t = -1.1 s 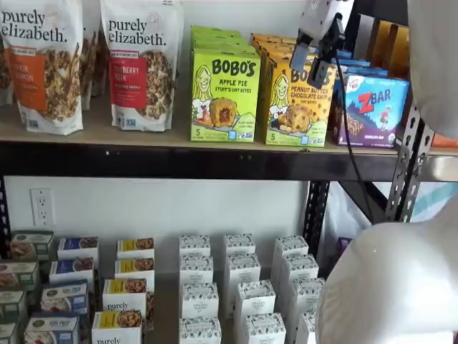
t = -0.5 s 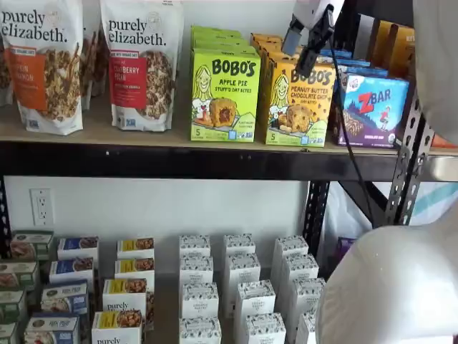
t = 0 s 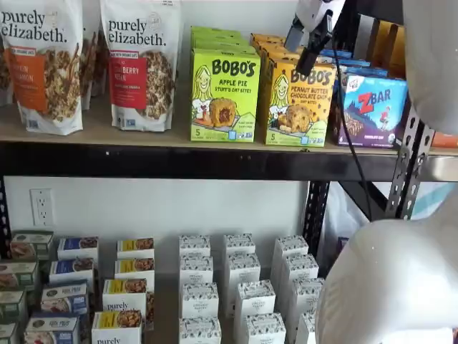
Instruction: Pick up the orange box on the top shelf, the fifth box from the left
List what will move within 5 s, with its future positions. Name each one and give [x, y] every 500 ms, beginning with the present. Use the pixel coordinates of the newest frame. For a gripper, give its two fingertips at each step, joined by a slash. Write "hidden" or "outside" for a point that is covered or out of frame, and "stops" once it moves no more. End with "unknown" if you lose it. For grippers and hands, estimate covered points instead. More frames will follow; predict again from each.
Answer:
robot gripper: [302, 73]/[290, 49] [305, 76]/[293, 52] [304, 83]/[293, 58] [303, 89]/[292, 65] [301, 94]/[291, 70] [297, 97]/[288, 73] [295, 97]/[289, 79] [294, 97]/[290, 84] [294, 96]/[290, 85] [294, 95]/[290, 84] [295, 92]/[291, 81]

